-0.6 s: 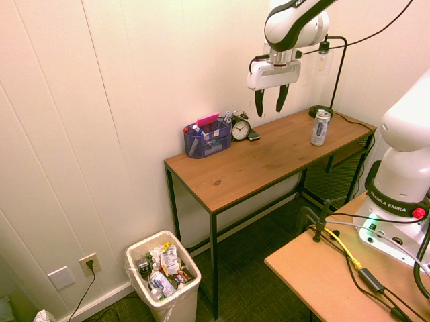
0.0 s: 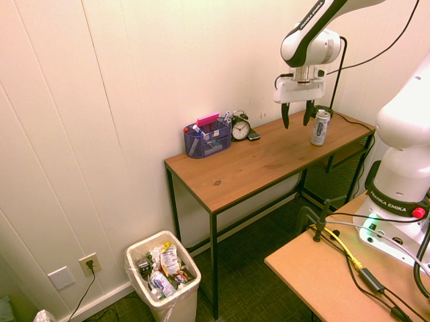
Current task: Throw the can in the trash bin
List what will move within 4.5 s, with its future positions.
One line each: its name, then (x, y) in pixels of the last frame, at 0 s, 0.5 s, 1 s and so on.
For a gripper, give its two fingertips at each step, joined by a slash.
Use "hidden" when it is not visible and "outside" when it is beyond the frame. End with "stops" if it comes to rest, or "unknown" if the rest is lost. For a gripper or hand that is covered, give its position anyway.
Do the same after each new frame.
silver drink can: (320, 128) (320, 128) (320, 128) (320, 128) (315, 128) (303, 119) (251, 103) (183, 103) (155, 113) (140, 118)
robot gripper: (286, 128)/(305, 125) (297, 130)/(316, 129) (308, 132)/(326, 132) (309, 132)/(326, 132) (308, 131)/(321, 131) (297, 123)/(307, 123) (244, 109)/(257, 108) (175, 110)/(192, 108) (148, 120)/(165, 118) (134, 125)/(150, 123)

